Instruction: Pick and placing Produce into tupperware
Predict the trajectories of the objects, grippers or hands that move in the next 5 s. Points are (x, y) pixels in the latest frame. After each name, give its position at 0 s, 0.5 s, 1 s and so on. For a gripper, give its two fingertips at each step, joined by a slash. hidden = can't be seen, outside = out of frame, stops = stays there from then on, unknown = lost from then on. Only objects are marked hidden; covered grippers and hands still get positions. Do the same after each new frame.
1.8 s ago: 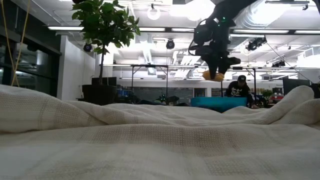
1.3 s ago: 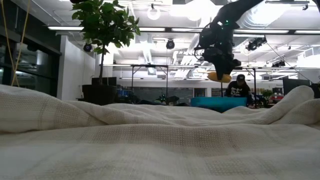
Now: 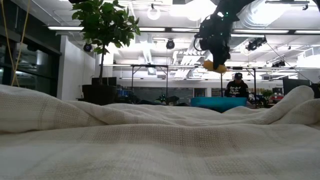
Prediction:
yellow corn cob: (214, 67) (209, 74) (209, 81) (212, 88) (215, 93) (214, 93) hidden hidden hidden hidden hidden
robot's right gripper: (216, 71)/(218, 72) (208, 72)/(208, 73) (207, 84)/(208, 85) (211, 90)/(213, 91) (216, 96)/(217, 97) (214, 95)/(215, 97) (208, 90)/(210, 93) (190, 48)/(192, 56) (189, 20)/(190, 30) (191, 14)/(193, 25) (191, 12)/(193, 24)

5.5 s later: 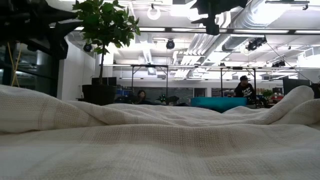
robot's left gripper: (82, 11)/(80, 5) (78, 26)/(75, 20) (80, 28)/(77, 22) stops
robot's right gripper: (190, 9)/(192, 22) outside/(183, 6) outside outside outside outside outside/(252, 9) (254, 17)/(245, 25) (252, 40)/(243, 47) (255, 56)/(246, 63) (254, 55)/(246, 63)

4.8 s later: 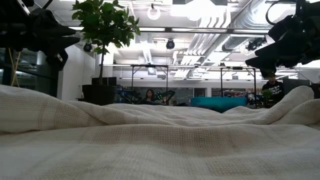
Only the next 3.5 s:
robot's right gripper: (254, 55)/(246, 63) (254, 55)/(246, 63) (258, 39)/(248, 49) stops

